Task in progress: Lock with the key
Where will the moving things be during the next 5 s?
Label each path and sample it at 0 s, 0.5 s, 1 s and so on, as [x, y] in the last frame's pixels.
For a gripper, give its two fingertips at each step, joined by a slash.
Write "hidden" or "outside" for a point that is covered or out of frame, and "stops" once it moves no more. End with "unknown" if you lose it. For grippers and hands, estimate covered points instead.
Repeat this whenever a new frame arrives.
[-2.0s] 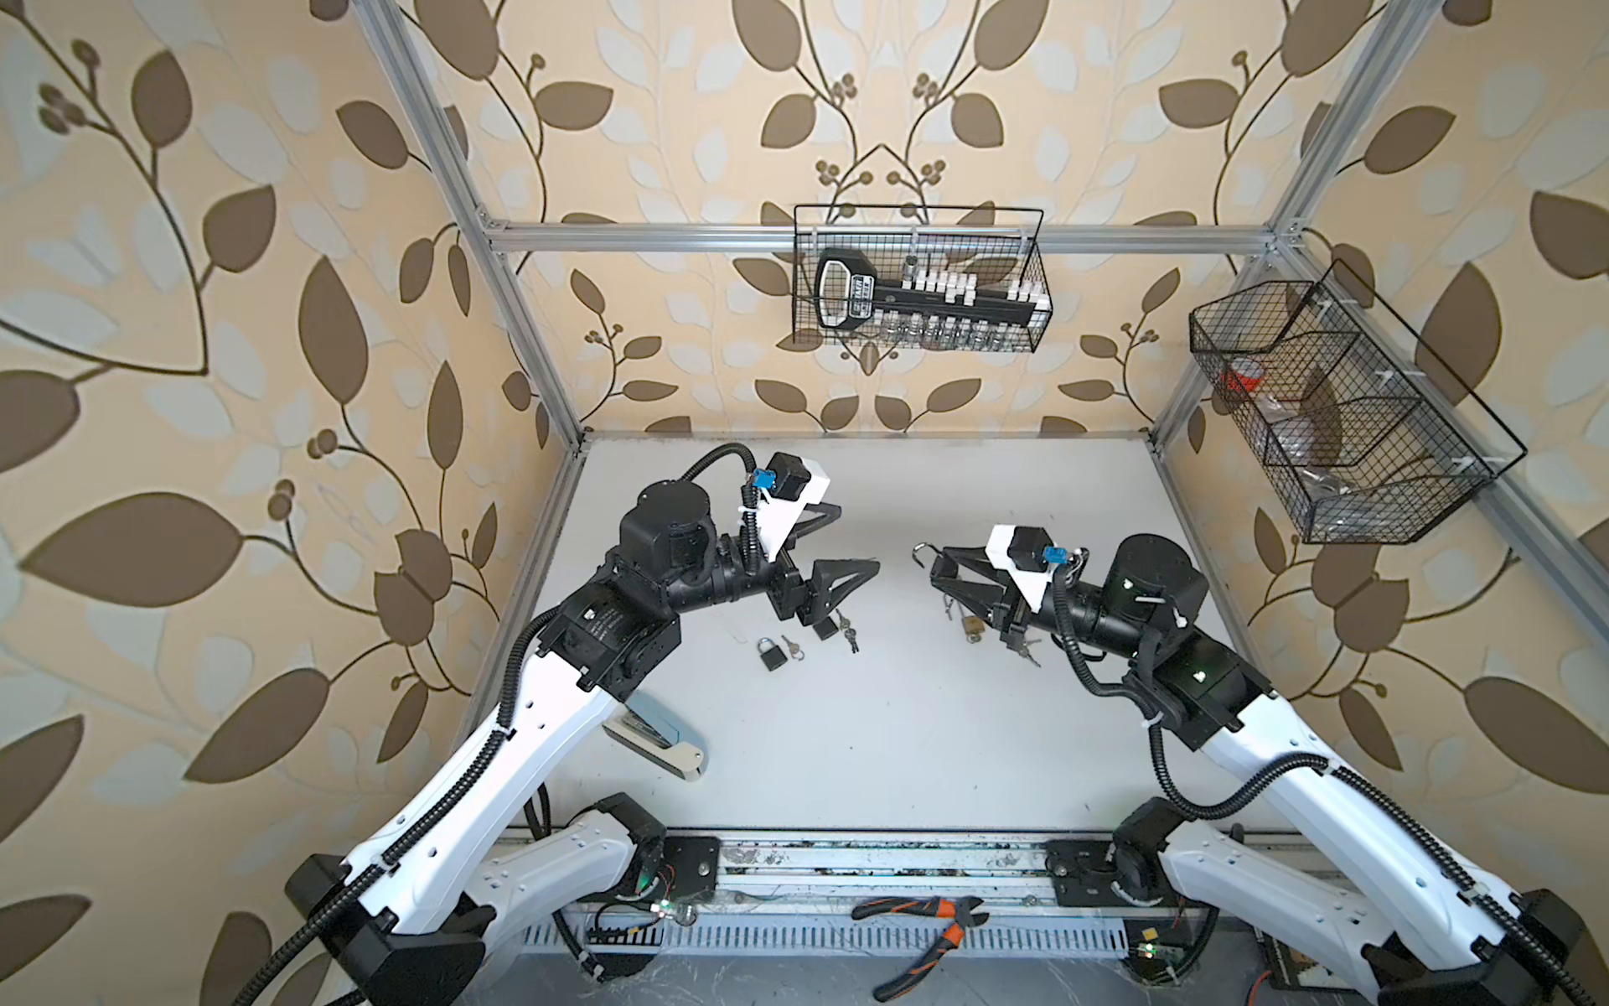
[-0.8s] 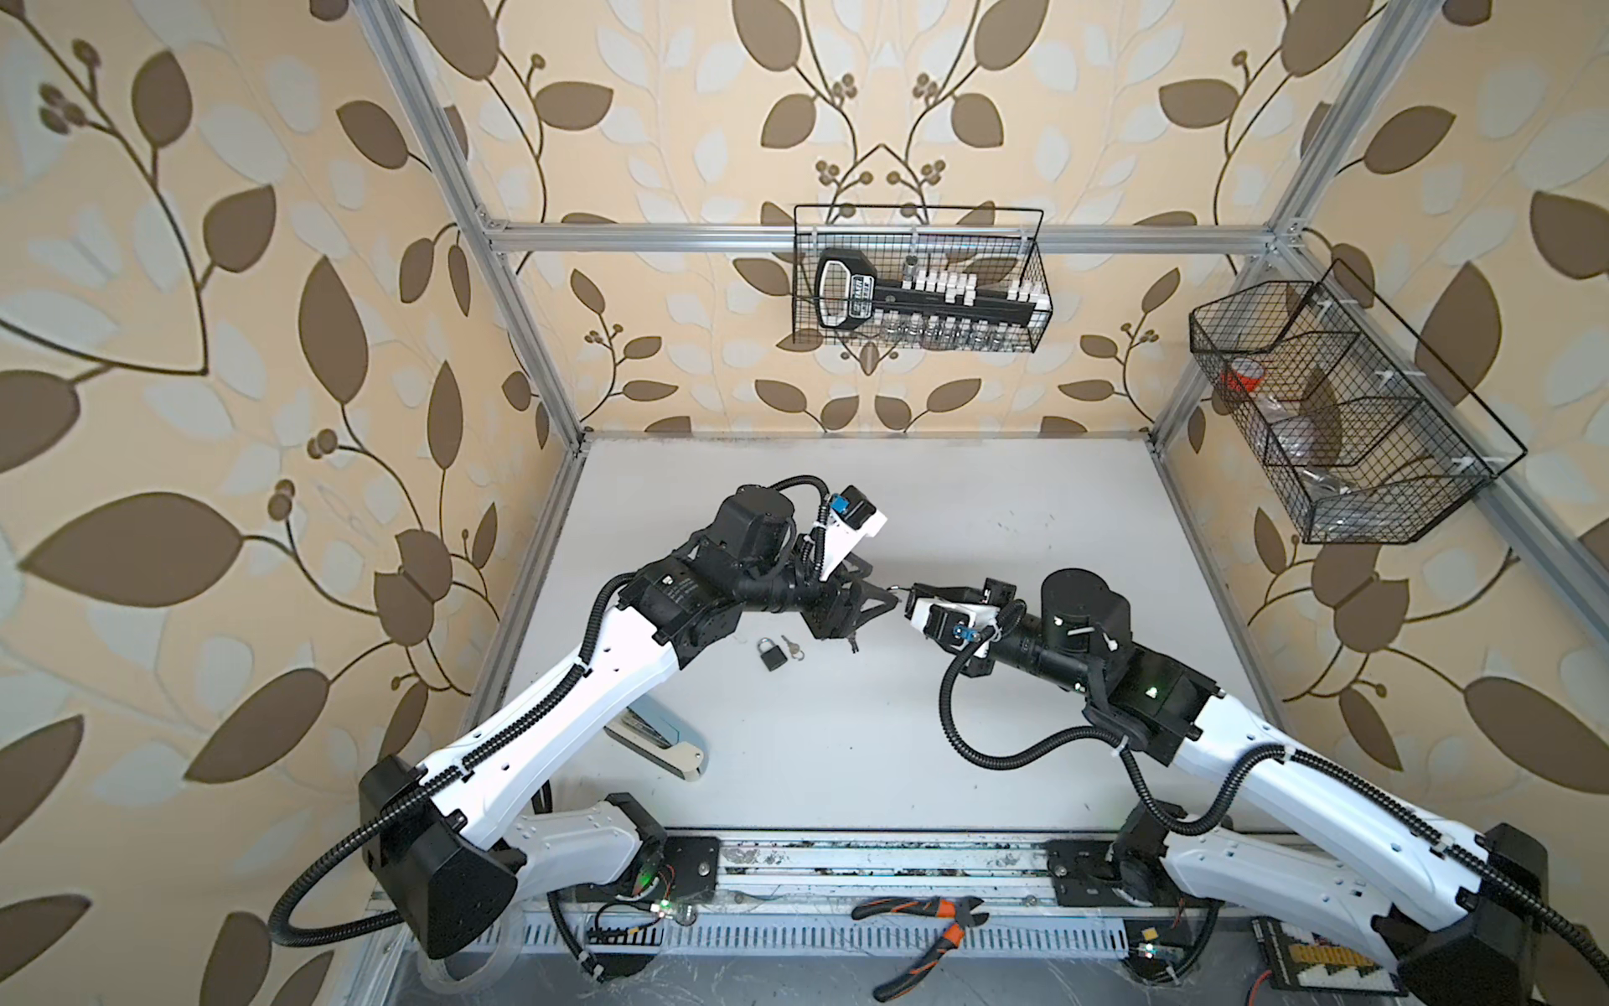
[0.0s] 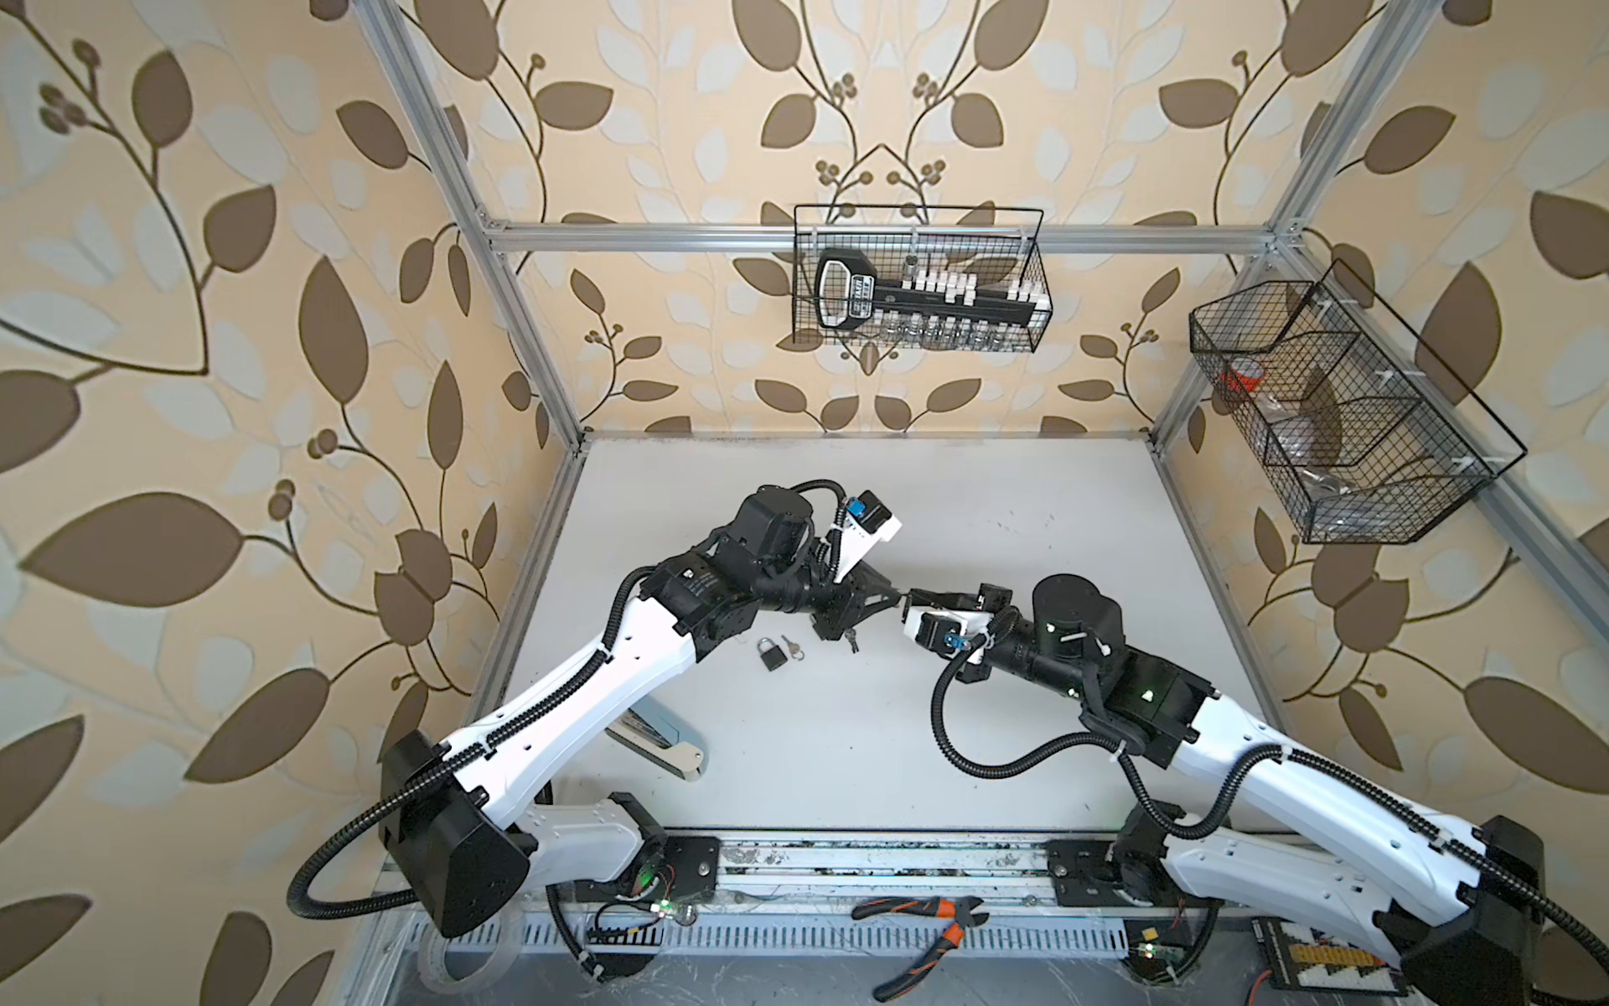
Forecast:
black padlock: [908, 599] [910, 599] [899, 578] [886, 552] [881, 538] [911, 576] stops
silver keys on a ring: hidden hidden hidden hidden [901, 548] [942, 596] stops
robot's left gripper: [890, 588]/[898, 598] [899, 590]/[901, 592] [900, 579]/[901, 581] [869, 548]/[871, 549] [863, 531]/[865, 532] [894, 574]/[895, 576] [894, 576]/[895, 578] [894, 576]/[895, 578] [894, 576]/[895, 578] [886, 556]/[895, 587] [884, 554]/[893, 585]
robot's right gripper: [907, 617]/[913, 596] [908, 613]/[915, 591] [904, 625]/[924, 569] [912, 589]/[959, 521] [983, 513]/[1005, 480] [953, 588]/[950, 522] [931, 603]/[925, 560] [924, 596]/[919, 570] [921, 592]/[919, 578] [926, 583]/[924, 573] [929, 579]/[927, 571]

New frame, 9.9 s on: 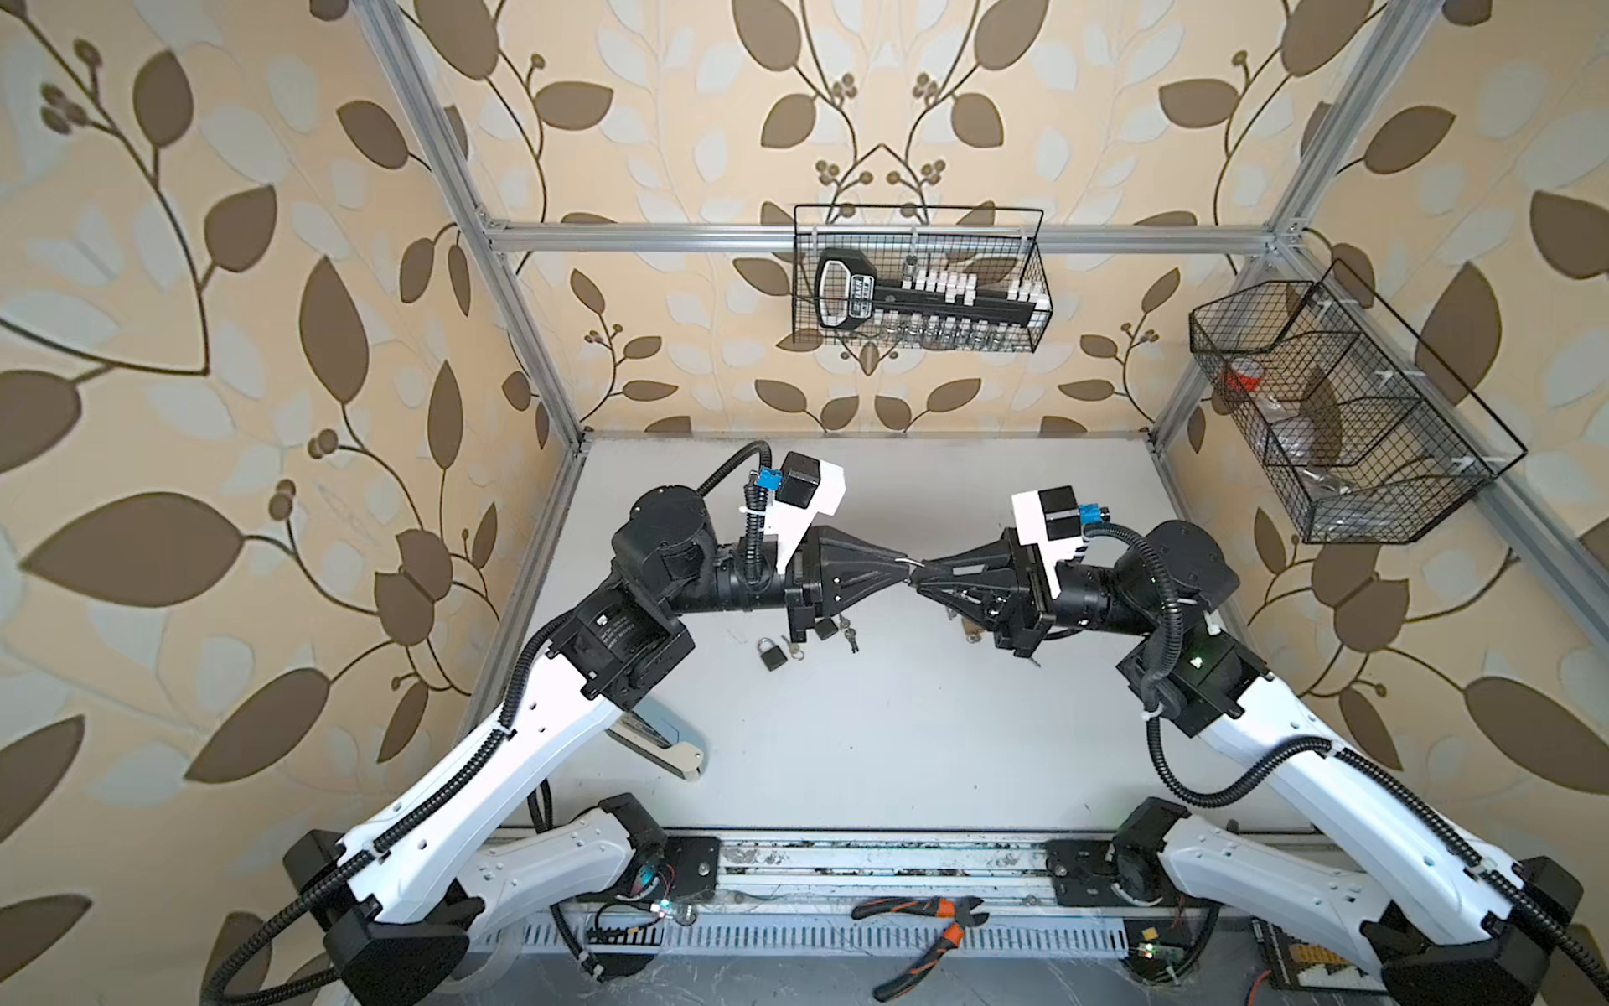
robot's left gripper: [915, 572]/[915, 574] [911, 580]/[912, 582] [914, 579]/[915, 582] [890, 576]/[905, 619] [877, 563]/[897, 609] [886, 572]/[900, 603] [895, 587]/[897, 591] [904, 595]/[905, 597] [907, 592]/[907, 594] [903, 583]/[913, 620] [896, 582]/[906, 617]

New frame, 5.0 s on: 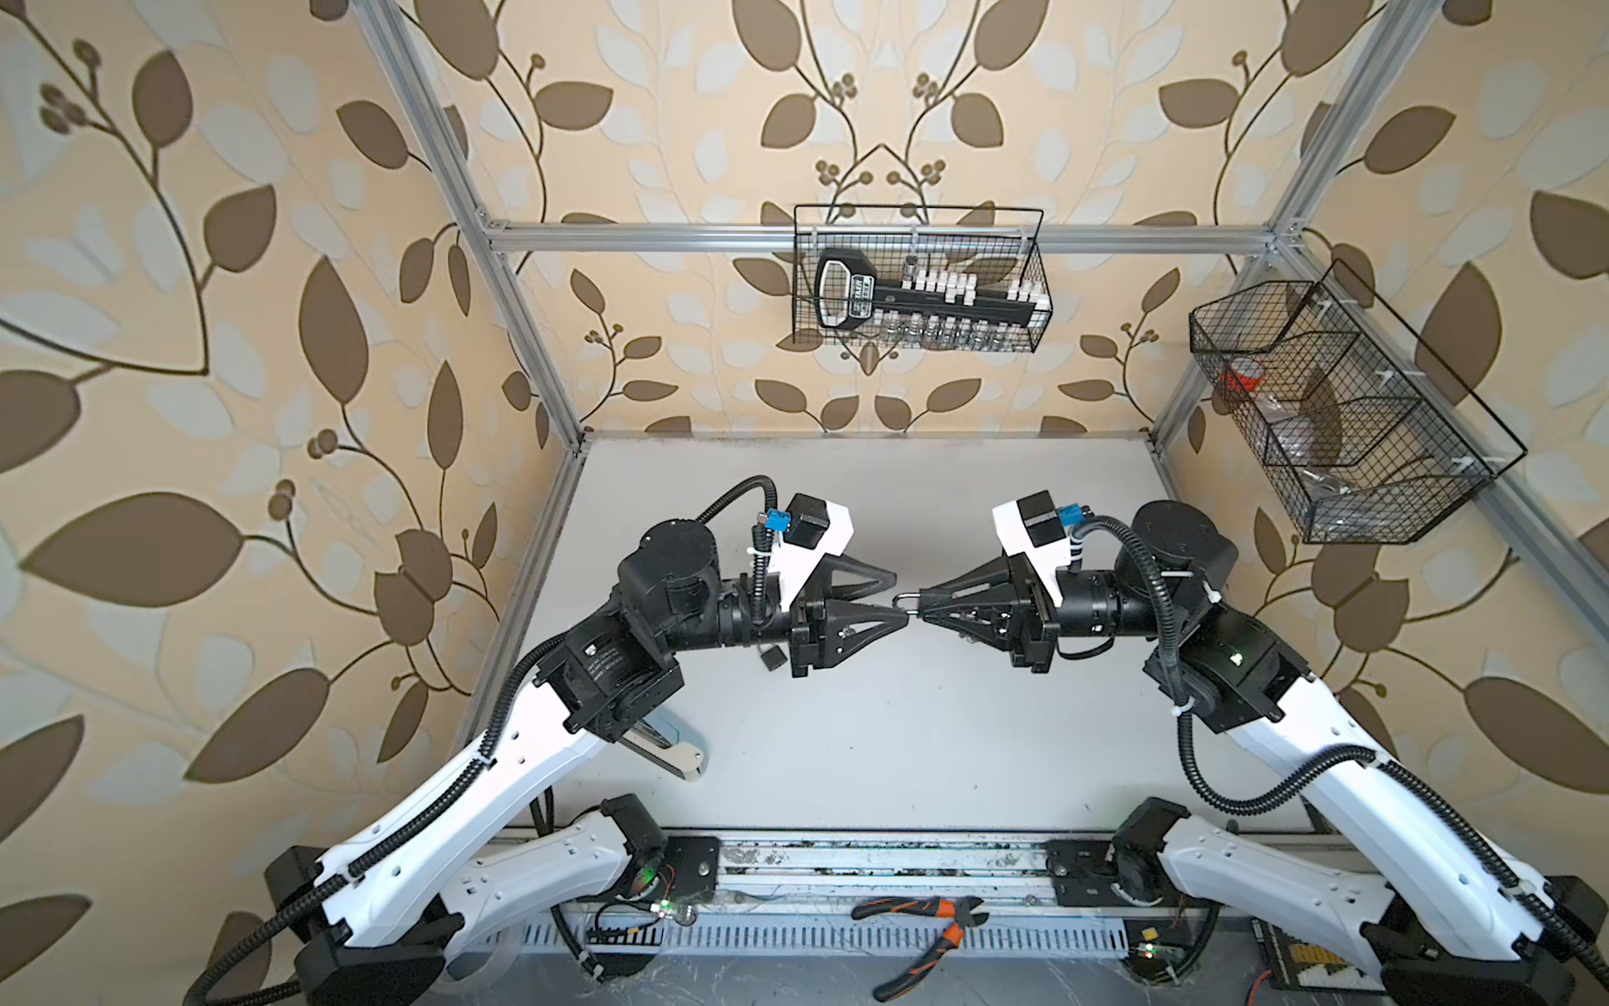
black padlock: [918, 604] [918, 604] [918, 604] [898, 573] [897, 582] [903, 592] [892, 594] [870, 591] [875, 586] [882, 599] [884, 606]
silver keys on a ring: hidden hidden hidden [923, 571] [927, 587] [931, 602] [941, 607] [955, 604] [970, 589] [981, 619] [984, 629]
robot's left gripper: [896, 582]/[906, 617] [907, 593]/[913, 612] [908, 602]/[908, 604] [884, 577]/[885, 579] [883, 587]/[884, 589] [889, 594]/[889, 596] [889, 595]/[890, 597] [856, 593]/[857, 595] [865, 584]/[866, 586] [877, 596]/[878, 597] [880, 609]/[881, 610]
robot's right gripper: [924, 610]/[923, 600] [922, 612]/[921, 603] [921, 611]/[920, 602] [951, 604]/[955, 551] [951, 592]/[945, 566] [942, 599]/[937, 585] [936, 593]/[936, 591] [970, 591]/[969, 589] [981, 579]/[982, 578] [990, 615]/[991, 615] [992, 620]/[993, 619]

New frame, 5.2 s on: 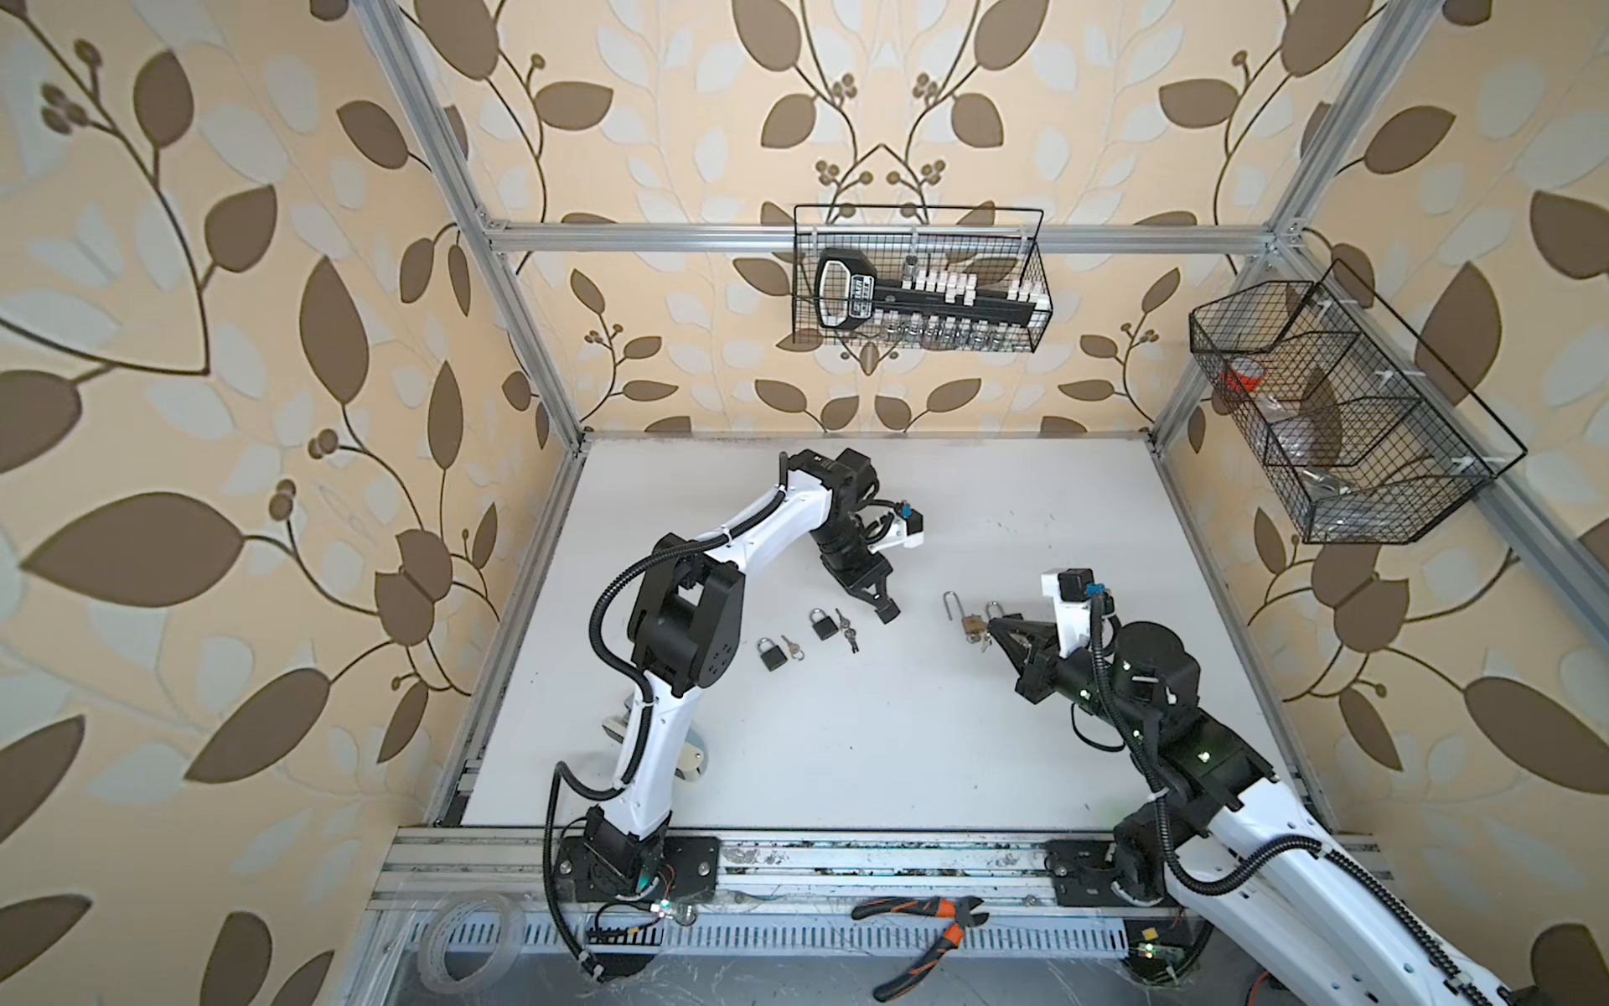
silver keys on a ring: [986, 634] [978, 641] [975, 641] [973, 641] [971, 632] [927, 634] [903, 623] stops
robot's left gripper: [884, 604]/[885, 605] [880, 608]/[881, 609] [873, 608]/[876, 610] [874, 596]/[883, 604] [878, 560]/[894, 573] [840, 566]/[885, 584] [774, 592]/[831, 601] [761, 594]/[820, 598] [767, 593]/[826, 601] [812, 608]/[870, 636] [839, 618]/[895, 637]
robot's right gripper: [991, 625]/[992, 624] [985, 631]/[986, 631] [981, 634]/[982, 634] [981, 634]/[982, 634] [979, 623]/[980, 623] [928, 631]/[929, 631] [905, 617]/[906, 617] [898, 607]/[899, 607] [891, 597]/[901, 597] [912, 584]/[953, 584] [985, 611]/[1016, 614]

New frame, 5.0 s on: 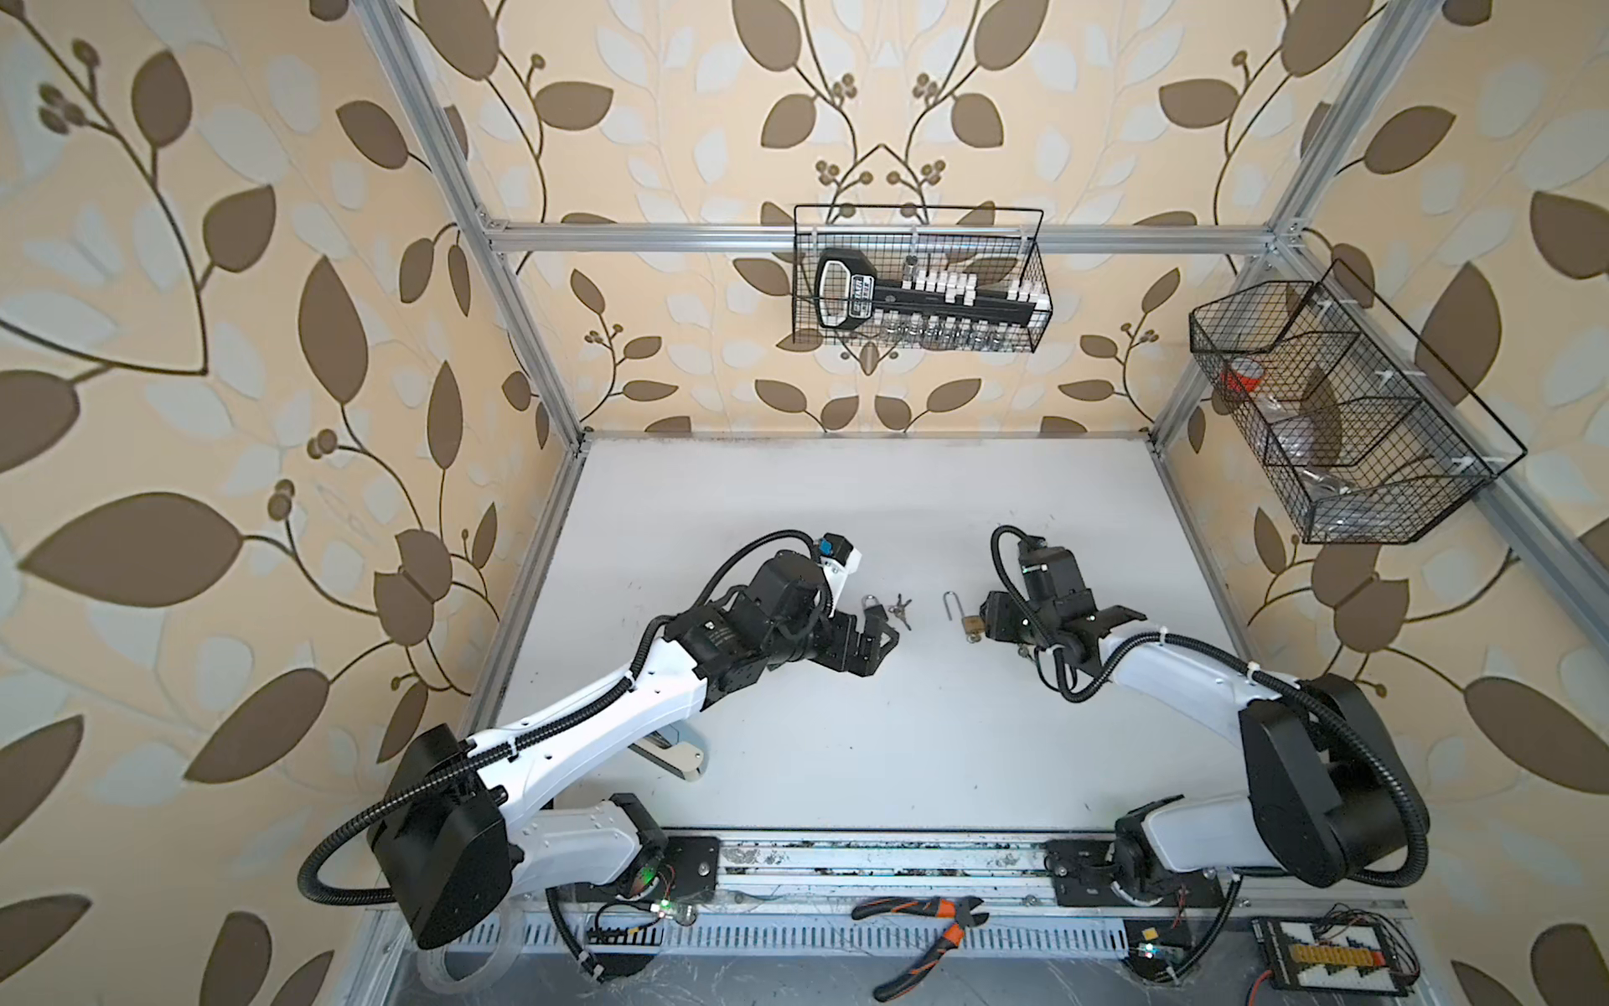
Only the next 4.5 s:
brass long-shackle padlock: [968, 619] [968, 619] [968, 619] [968, 619] [968, 619] [968, 617] [968, 554] [922, 570] [907, 598] [905, 606]
robot's left gripper: [839, 618]/[895, 637] [827, 618]/[881, 628] [833, 623]/[887, 634] [833, 623]/[886, 636] [827, 622]/[881, 636] [811, 610]/[867, 624] [816, 556]/[874, 578] [819, 503]/[871, 549] [885, 554]/[901, 604] [898, 585]/[902, 606]
robot's right gripper: [985, 611]/[1016, 614] [956, 616]/[986, 614] [963, 623]/[991, 621] [963, 620]/[984, 618] [964, 624]/[988, 622] [977, 624]/[984, 624] [979, 554]/[991, 552] [930, 579]/[937, 570] [922, 609]/[922, 596] [923, 614]/[922, 601]

